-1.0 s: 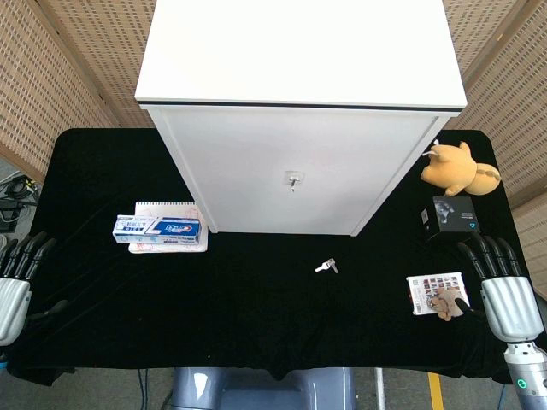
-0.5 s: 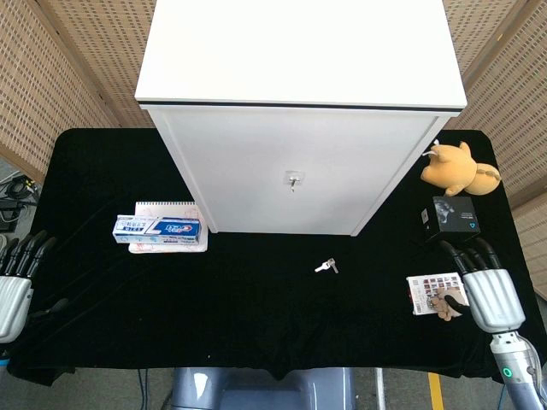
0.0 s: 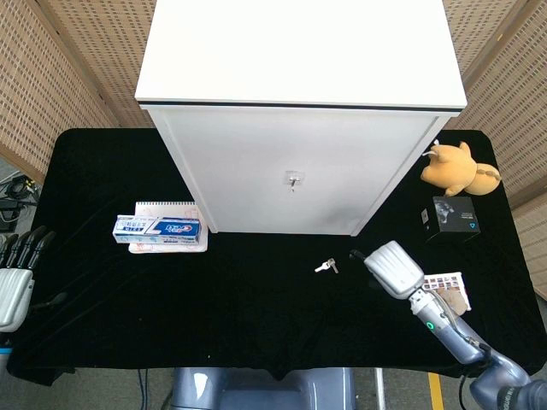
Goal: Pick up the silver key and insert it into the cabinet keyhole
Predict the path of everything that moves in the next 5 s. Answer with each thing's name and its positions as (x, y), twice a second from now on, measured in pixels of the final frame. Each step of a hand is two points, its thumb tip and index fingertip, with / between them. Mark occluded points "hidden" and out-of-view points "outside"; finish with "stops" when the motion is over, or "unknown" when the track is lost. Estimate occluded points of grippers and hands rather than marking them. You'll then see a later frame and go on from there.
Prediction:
right robot hand: (370, 284)/(350, 255) (332, 270)/(319, 249) (326, 272)/(317, 261) (326, 271)/(318, 262) (326, 271)/(319, 263) (326, 270)/(321, 264) (326, 270)/(321, 264) (324, 270)/(319, 263) (316, 269)/(310, 262) (305, 269)/(298, 263) (288, 258)/(281, 251)

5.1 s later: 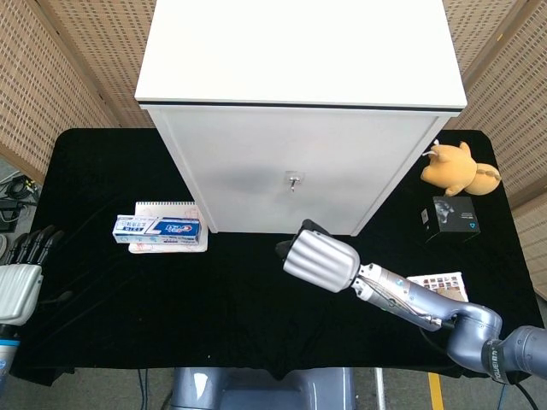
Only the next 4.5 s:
right robot hand: (284, 255)/(278, 248) (266, 227)/(260, 220) (268, 202)/(263, 195) (266, 199)/(261, 192) (266, 200)/(261, 193) (274, 197)/(268, 190) (282, 196)/(276, 190) (288, 196)/(282, 189) (299, 200)/(292, 189) (330, 218)/(320, 202)

